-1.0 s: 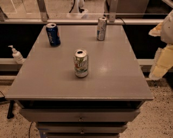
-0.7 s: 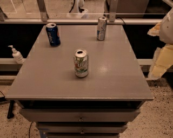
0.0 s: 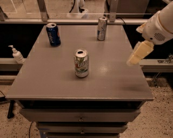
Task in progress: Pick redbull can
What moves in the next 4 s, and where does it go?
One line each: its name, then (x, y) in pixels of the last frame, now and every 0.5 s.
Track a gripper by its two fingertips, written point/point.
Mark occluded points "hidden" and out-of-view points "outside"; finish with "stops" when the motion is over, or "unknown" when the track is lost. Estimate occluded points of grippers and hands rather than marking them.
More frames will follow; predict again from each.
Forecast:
slim silver Red Bull can: (102, 29) (102, 29) (102, 29) (102, 29) (102, 29) (102, 29) (102, 28) (103, 26) (104, 23)
robot gripper: (129, 64)/(137, 30) (114, 52)/(127, 23) (104, 44)/(119, 20) (96, 38)/(112, 20) (94, 35)/(107, 21) (94, 32)/(102, 24) (95, 30)/(101, 25) (96, 28)/(101, 25) (97, 25)/(102, 22)

